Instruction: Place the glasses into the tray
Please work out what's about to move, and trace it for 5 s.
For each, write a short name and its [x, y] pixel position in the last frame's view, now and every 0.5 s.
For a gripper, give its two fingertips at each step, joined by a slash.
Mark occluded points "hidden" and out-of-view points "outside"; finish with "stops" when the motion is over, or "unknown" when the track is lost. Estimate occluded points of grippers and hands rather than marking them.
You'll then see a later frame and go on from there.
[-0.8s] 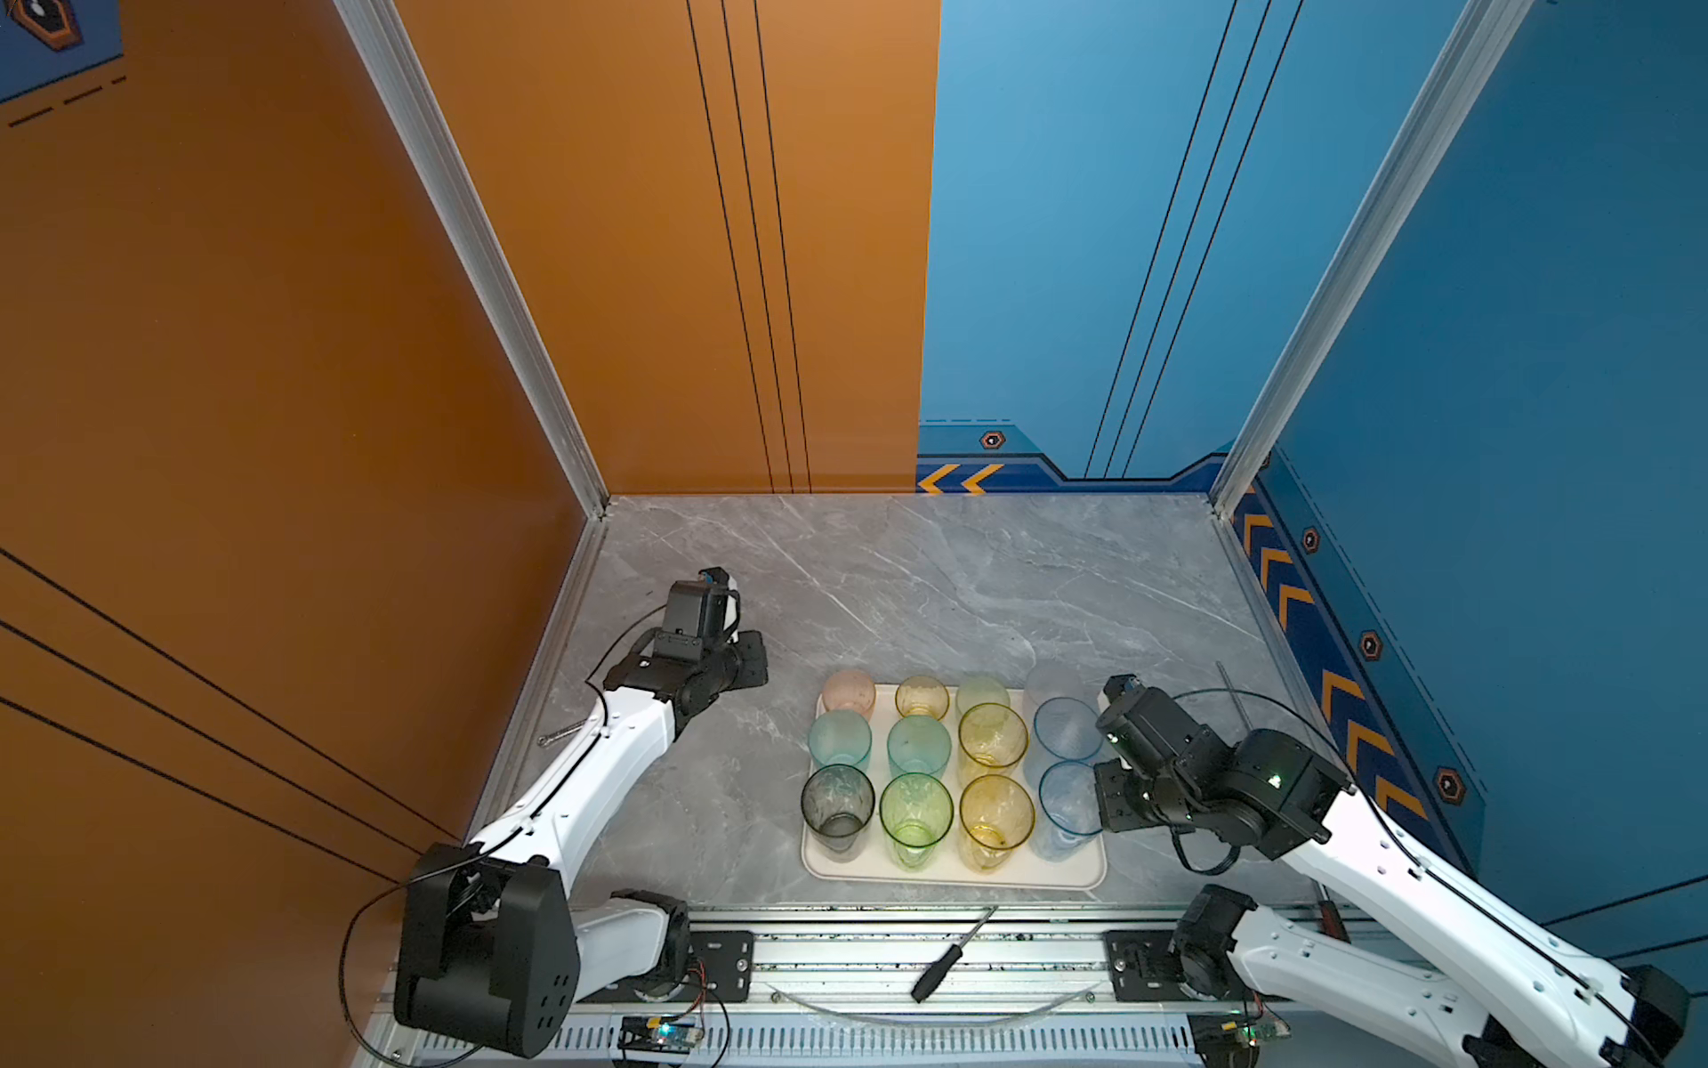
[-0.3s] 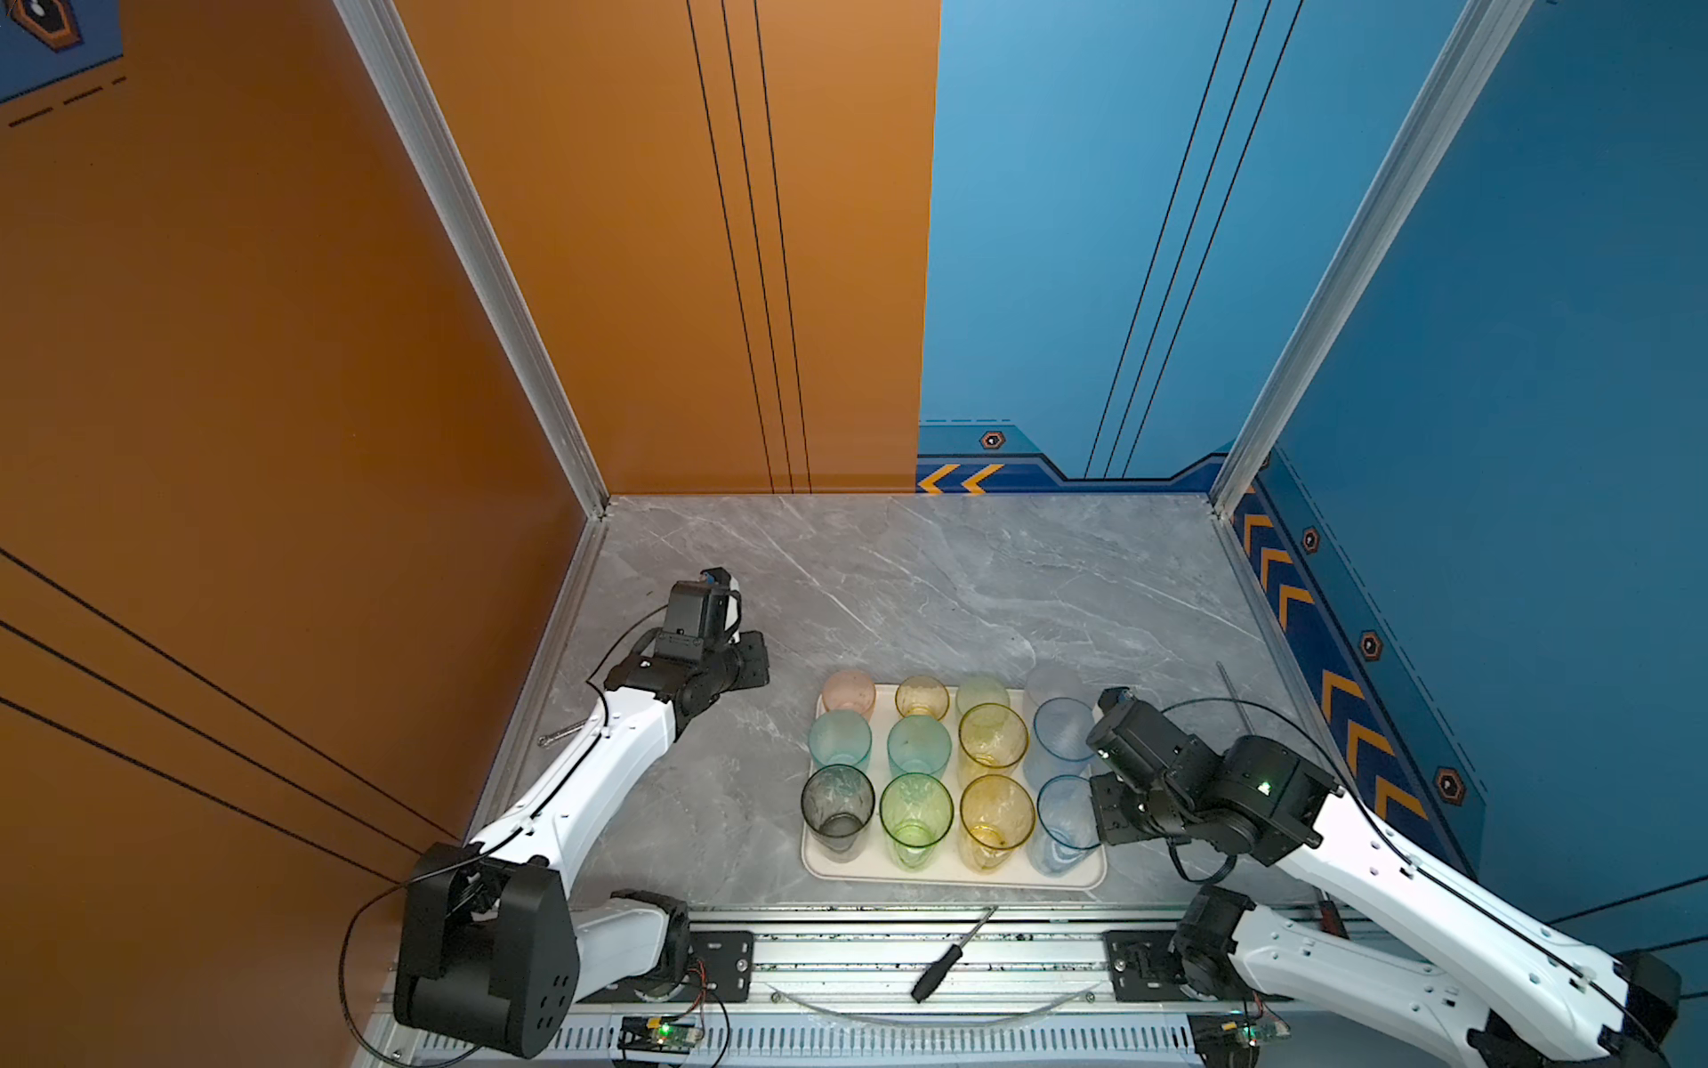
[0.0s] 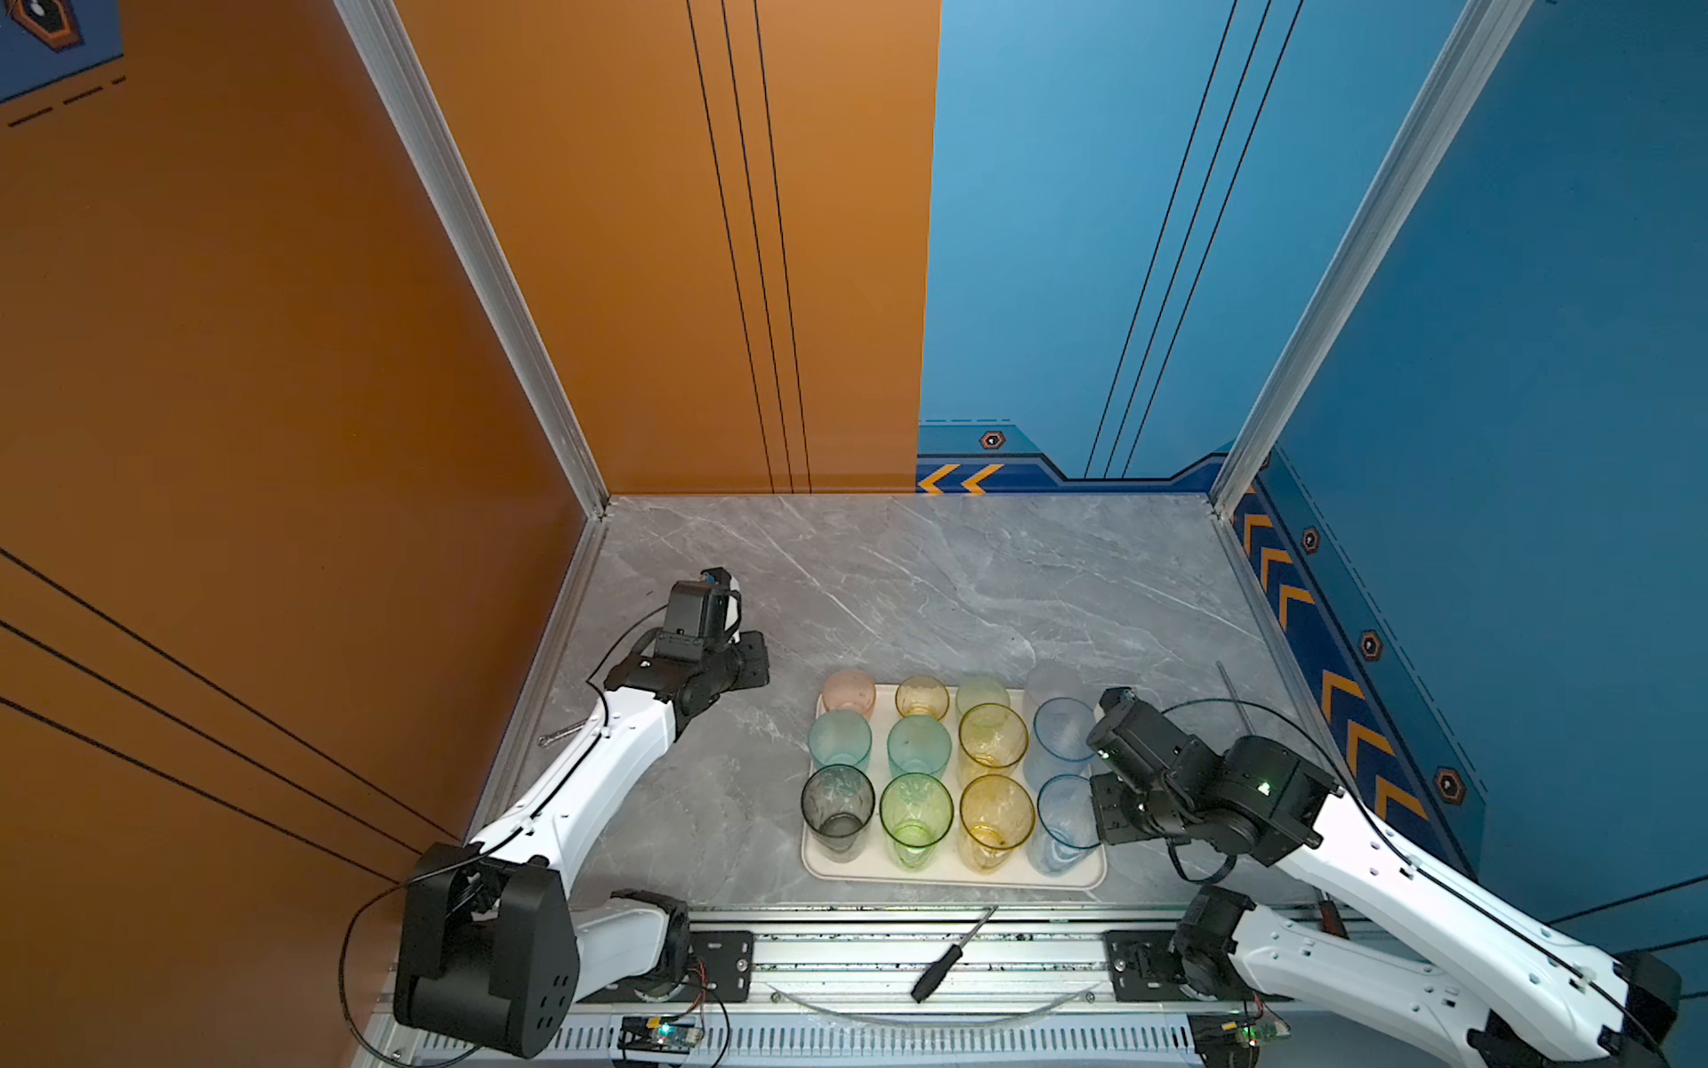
robot's left gripper: [751, 655]/[762, 654] [751, 655]/[762, 654] [750, 655]/[762, 654] [751, 661]/[761, 659] [750, 663]/[761, 661] [724, 640]/[737, 637] [643, 620]/[703, 601] [637, 658]/[703, 642] [670, 664]/[733, 660] stops
robot's right gripper: [1105, 804]/[1107, 804] [1100, 807]/[1112, 805] [1099, 806]/[1115, 804] [1098, 790]/[1116, 788] [1104, 710]/[1133, 709] [1119, 624]/[1154, 631] [1136, 615]/[1170, 627] [1143, 615]/[1179, 628] [1146, 620]/[1185, 635] [1149, 650]/[1191, 665] [1169, 661]/[1213, 677]

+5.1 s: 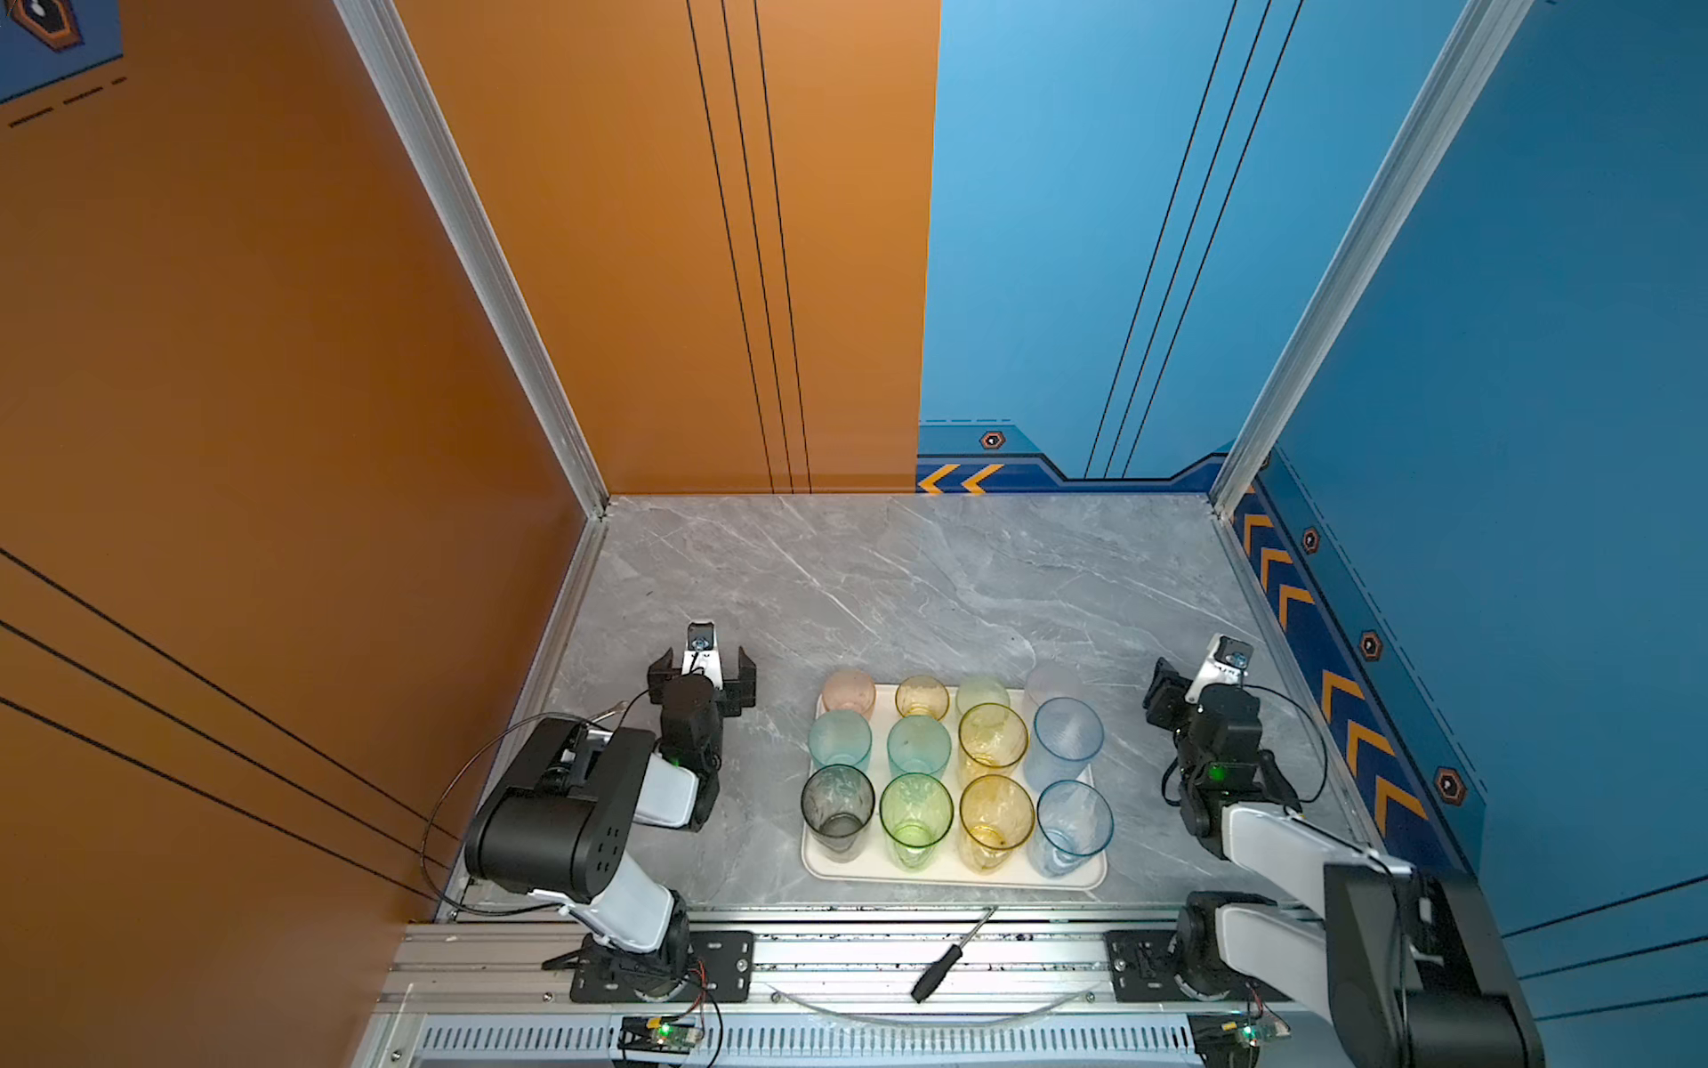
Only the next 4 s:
robot's right gripper: [1163, 663]/[1206, 678] [1123, 644]/[1168, 650] [1112, 627]/[1178, 637] stops

